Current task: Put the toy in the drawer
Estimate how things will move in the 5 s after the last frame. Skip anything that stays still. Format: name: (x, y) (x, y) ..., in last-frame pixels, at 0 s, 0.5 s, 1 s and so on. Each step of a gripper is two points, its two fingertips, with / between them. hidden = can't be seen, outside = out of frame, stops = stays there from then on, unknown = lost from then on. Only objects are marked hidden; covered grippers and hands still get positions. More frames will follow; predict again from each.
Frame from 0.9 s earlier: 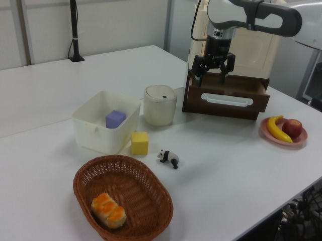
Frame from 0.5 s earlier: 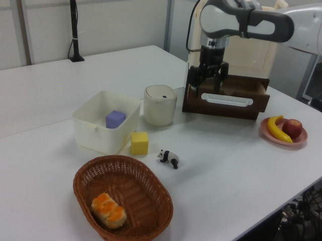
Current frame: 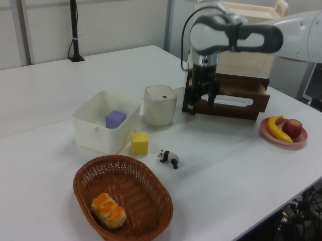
black and white toy panda: (169, 159) (169, 159) (169, 159) (167, 159) (175, 131) (200, 89) (234, 74) (231, 91) (233, 94) stops
gripper: (210, 107)/(193, 113) (195, 134)/(180, 142) (183, 154)/(170, 164) (181, 157)/(172, 165) (184, 137)/(178, 141) (212, 92)/(206, 94) (245, 79)/(239, 80) (241, 92)/(234, 93) (246, 81)/(230, 84) (243, 73)/(226, 75) (223, 79)/(203, 80)

